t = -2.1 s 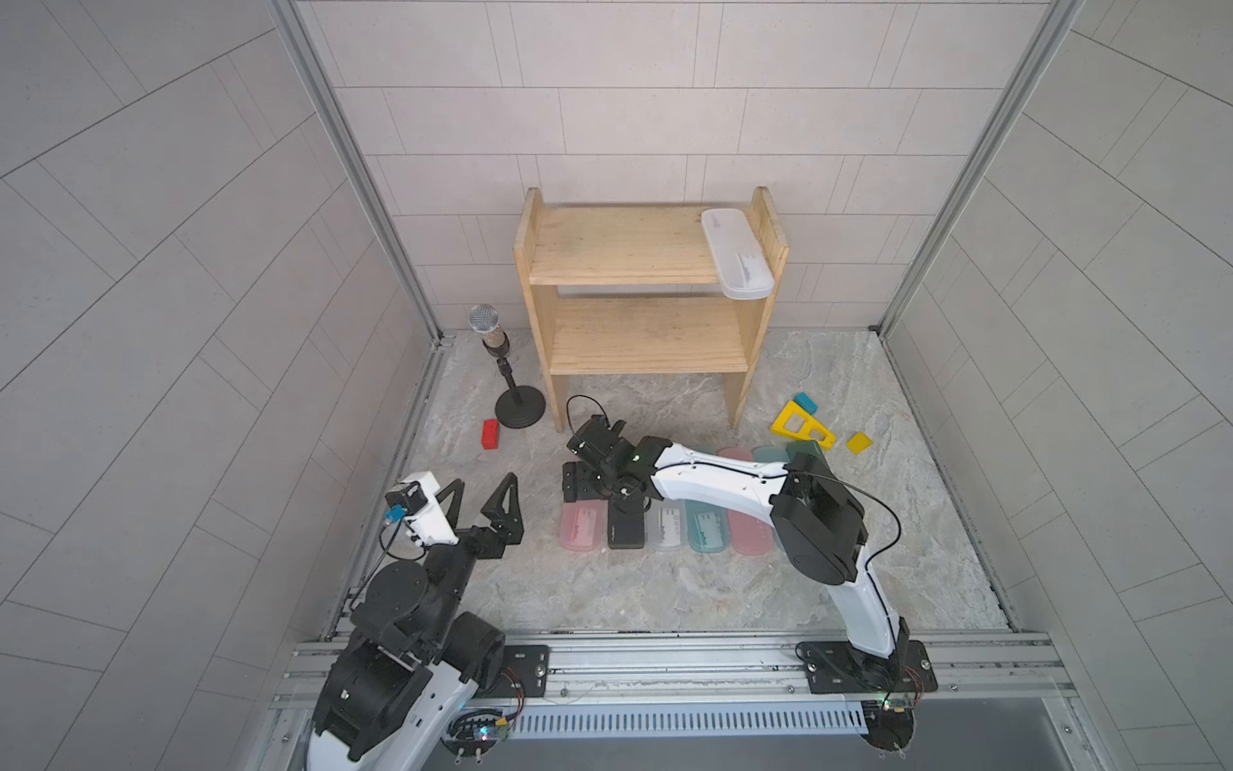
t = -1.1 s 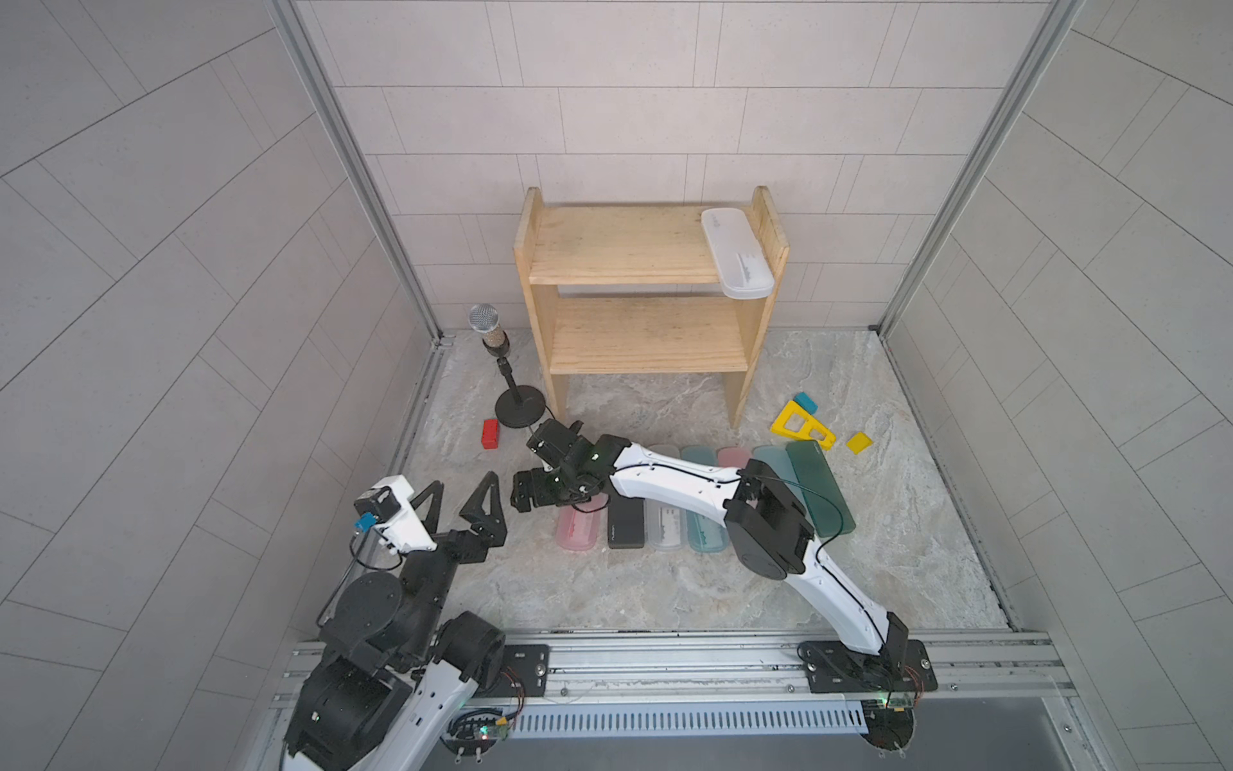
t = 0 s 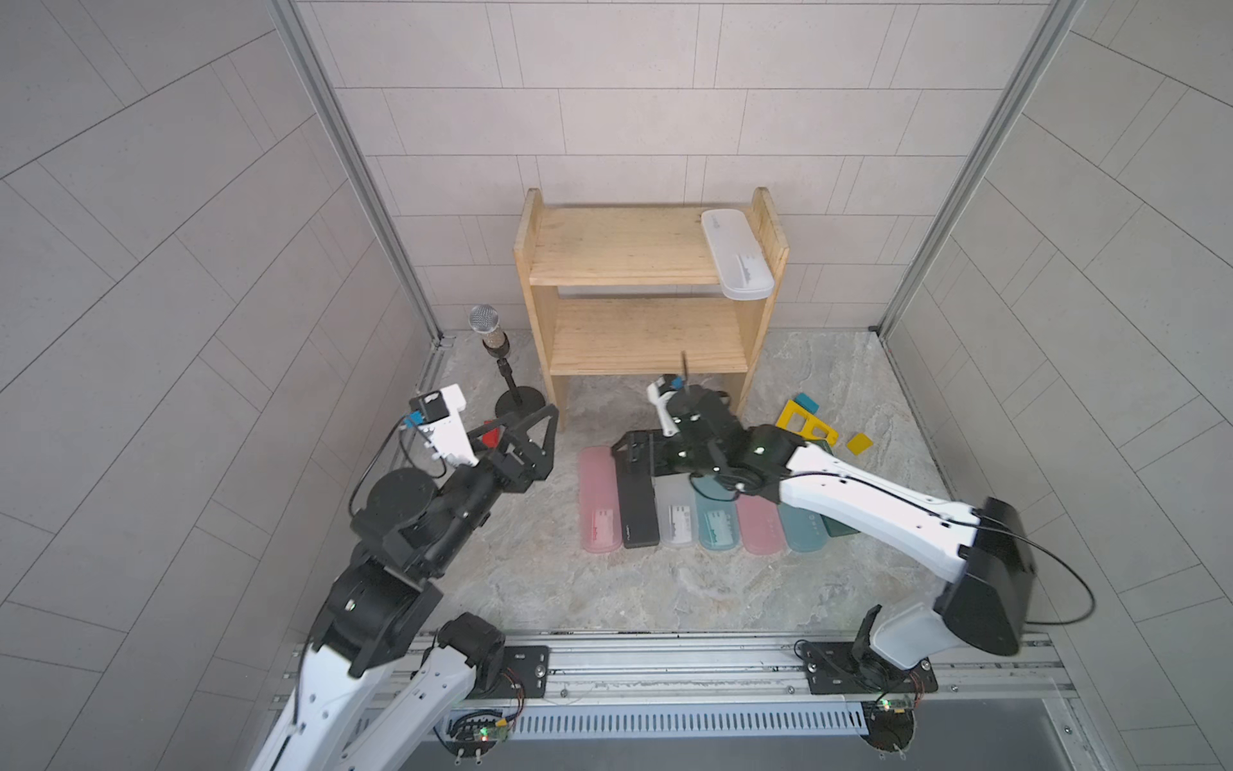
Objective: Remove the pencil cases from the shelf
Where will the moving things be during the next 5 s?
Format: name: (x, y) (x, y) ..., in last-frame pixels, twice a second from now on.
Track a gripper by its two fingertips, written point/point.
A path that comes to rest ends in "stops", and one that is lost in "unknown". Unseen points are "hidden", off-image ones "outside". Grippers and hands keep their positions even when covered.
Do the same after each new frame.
frosted white pencil case: (736, 253) (736, 253) (736, 253) (737, 252) (742, 251) (744, 229) (725, 254) (639, 320) (587, 374) (576, 390) (573, 397)
left gripper: (524, 409)/(555, 407) (683, 343)/(706, 334) (741, 288)/(759, 277) (746, 281)/(761, 273) (751, 278)/(763, 272) (750, 276)/(758, 270) (725, 311)/(733, 306) (630, 394)/(639, 390) (580, 448)/(588, 445) (570, 461)/(578, 460) (567, 467)/(575, 467)
right gripper: (624, 468)/(613, 447) (785, 496)/(776, 464) (801, 513)/(786, 487) (799, 519)/(782, 492) (798, 522)/(778, 497) (799, 526)/(780, 499) (798, 522)/(778, 494) (774, 493)/(749, 460) (675, 449)/(647, 413) (621, 436)/(592, 401) (582, 431)/(555, 399)

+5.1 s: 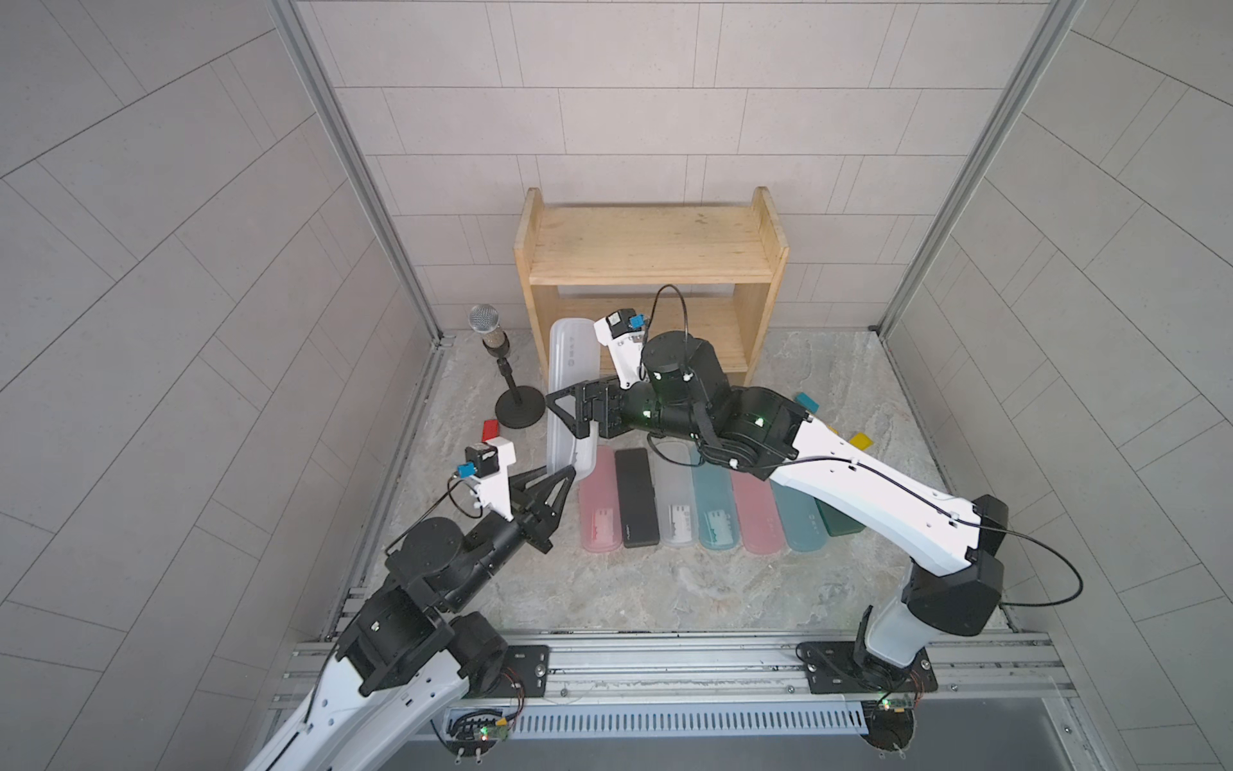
frosted white pencil case: (572, 399) (577, 409) (585, 446) (562, 475) (536, 491) (555, 497) stops
left gripper: (566, 468)/(574, 468) (549, 466)/(570, 471) (487, 471)/(531, 467) (441, 481)/(496, 468) (418, 490)/(476, 473) (418, 492)/(478, 474) (418, 491)/(478, 474) (440, 476)/(495, 464) (503, 428)/(548, 428) (481, 423)/(523, 422) (482, 428)/(524, 426)
right gripper: (572, 430)/(545, 399) (574, 436)/(550, 409) (580, 466)/(559, 443) (555, 488)/(538, 470) (525, 498)/(514, 484) (538, 502)/(534, 485) (541, 498)/(538, 481) (579, 488)/(574, 464) (729, 453)/(724, 415) (818, 441)/(824, 406) (814, 446)/(820, 412)

